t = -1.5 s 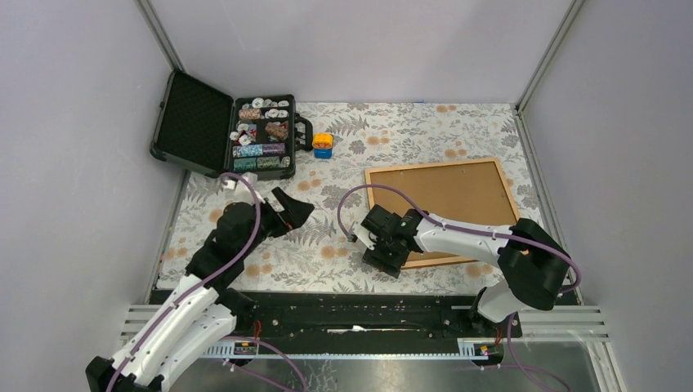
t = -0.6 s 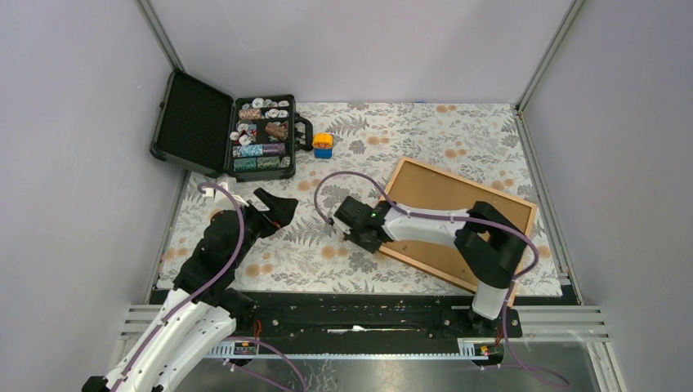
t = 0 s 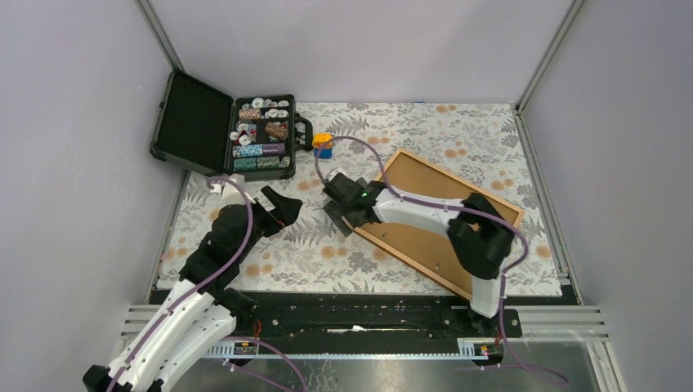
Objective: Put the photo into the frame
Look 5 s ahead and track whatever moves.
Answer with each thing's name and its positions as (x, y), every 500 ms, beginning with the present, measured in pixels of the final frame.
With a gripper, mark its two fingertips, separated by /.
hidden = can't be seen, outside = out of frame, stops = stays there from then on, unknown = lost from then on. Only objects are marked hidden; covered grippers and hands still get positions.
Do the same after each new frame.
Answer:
robot's left gripper: (277, 212)/(300, 201) (309, 224)/(329, 212) (317, 227)/(336, 216) (315, 226)/(336, 216) (332, 214)/(352, 202) (354, 205)/(368, 195) (362, 191)/(368, 187) stops
robot's right gripper: (350, 226)/(371, 208) (393, 258)/(416, 249) (392, 242)/(395, 241) (374, 222)/(374, 222) (379, 221)/(400, 217) (394, 238)/(403, 236) (382, 232)/(390, 232) (375, 193)/(391, 193) (370, 191)/(382, 191) stops

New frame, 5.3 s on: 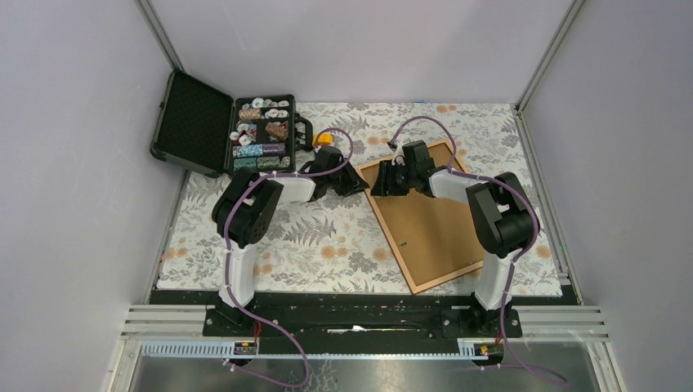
robot's left gripper: (363, 188)/(367, 185) (363, 189)/(367, 186) (363, 189)/(366, 186) (363, 189)/(366, 186) (363, 189)/(366, 186) (363, 189)/(366, 186) (362, 187)/(366, 184) (350, 206)/(367, 197) (339, 231)/(360, 222) (327, 230)/(348, 220) (327, 229)/(348, 220)
robot's right gripper: (371, 194)/(381, 194) (368, 199)/(378, 199) (363, 205)/(374, 205) (365, 206)/(378, 206) (365, 201)/(378, 201) (361, 200)/(373, 201) (366, 203)/(379, 204) (384, 254)/(400, 250) (388, 268)/(398, 265) (387, 255)/(387, 255) (357, 228)/(375, 231)

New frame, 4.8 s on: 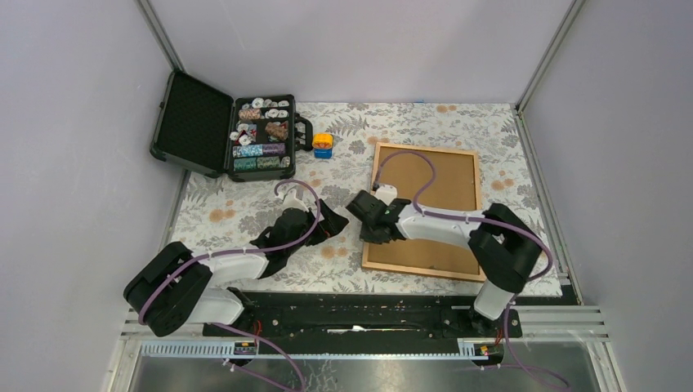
robot's left gripper: (327, 229)/(347, 219) (334, 228)/(354, 219) (356, 225)/(366, 221) (362, 227)/(366, 226) (363, 227)/(366, 226) (363, 227)/(365, 226) (363, 226)/(365, 226) (363, 226)/(366, 225) (348, 232)/(354, 230) (337, 229)/(344, 226) (337, 228)/(345, 225)
robot's right gripper: (368, 237)/(369, 237) (378, 205)/(406, 211) (376, 207)/(390, 209) (374, 211)/(380, 212) (373, 216)/(378, 217) (371, 220)/(375, 221) (367, 219)/(371, 221) (376, 220)/(394, 220) (387, 250)/(407, 239) (392, 269)/(405, 258) (385, 254)/(385, 254)

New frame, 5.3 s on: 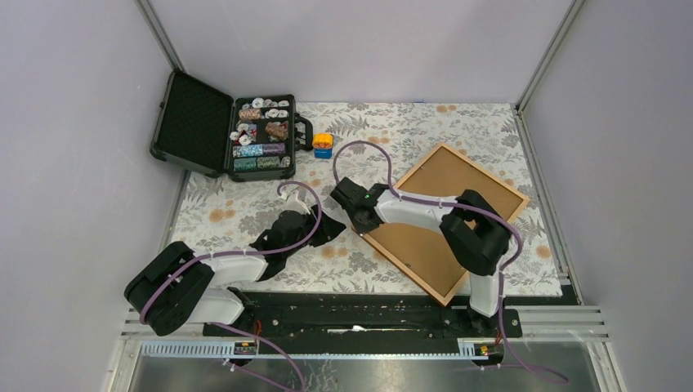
wooden picture frame: (442, 219) (439, 217) (439, 216) (437, 210) (428, 207) stops
robot's left gripper: (337, 228)/(344, 225) (332, 228)/(342, 224) (332, 229)/(343, 225) (334, 227)/(345, 223) (335, 219)/(346, 212) (351, 216)/(359, 210) (353, 215)/(361, 210) (354, 215)/(361, 210) (354, 214)/(363, 209) (352, 218)/(361, 211) (346, 222)/(356, 216)
robot's right gripper: (368, 229)/(368, 229) (373, 229)/(388, 223) (393, 267)/(411, 261) (384, 245)/(386, 245) (362, 230)/(377, 227) (364, 224)/(375, 223) (358, 227)/(366, 226) (358, 229)/(367, 228) (359, 221)/(377, 217) (375, 264)/(387, 243) (395, 280)/(397, 260)

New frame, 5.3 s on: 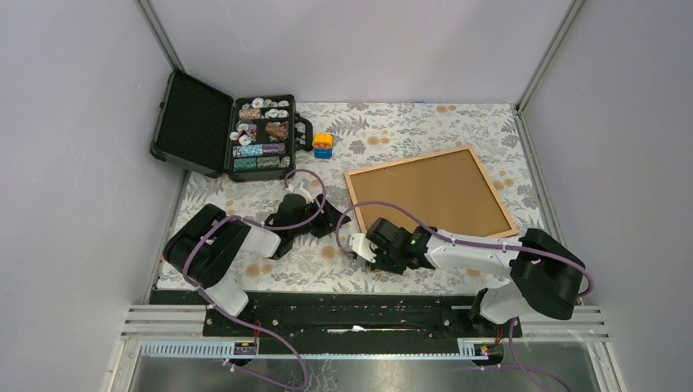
robot's left gripper: (341, 224)/(350, 217) (333, 223)/(343, 215) (336, 228)/(350, 218) (337, 228)/(352, 219) (332, 231)/(347, 222) (329, 233)/(345, 223) (345, 224)/(360, 214) (369, 202)/(385, 192) (364, 201)/(382, 189) (351, 198)/(365, 187) (358, 191)/(365, 185)
robot's right gripper: (389, 267)/(390, 261) (357, 245)/(365, 231) (385, 240)/(403, 225) (394, 246)/(405, 234) (369, 219)/(369, 219) (366, 231)/(384, 224) (384, 263)/(401, 256) (395, 272)/(413, 267) (381, 249)/(400, 246) (387, 194)/(398, 199) (374, 185)/(380, 189)

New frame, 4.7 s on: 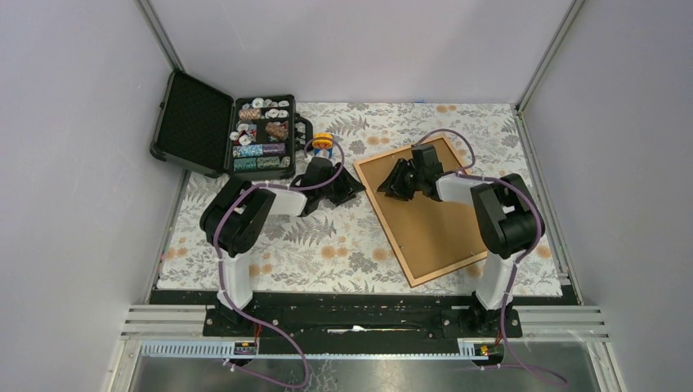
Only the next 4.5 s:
robot's right gripper: (379, 189)/(386, 193) (371, 182)/(376, 186) (367, 184)/(371, 188) (369, 187)/(373, 191) (367, 190)/(372, 193) (368, 188)/(374, 192) (370, 185)/(374, 187) (369, 190)/(372, 191) (370, 191)/(375, 193) (385, 203)/(406, 203)

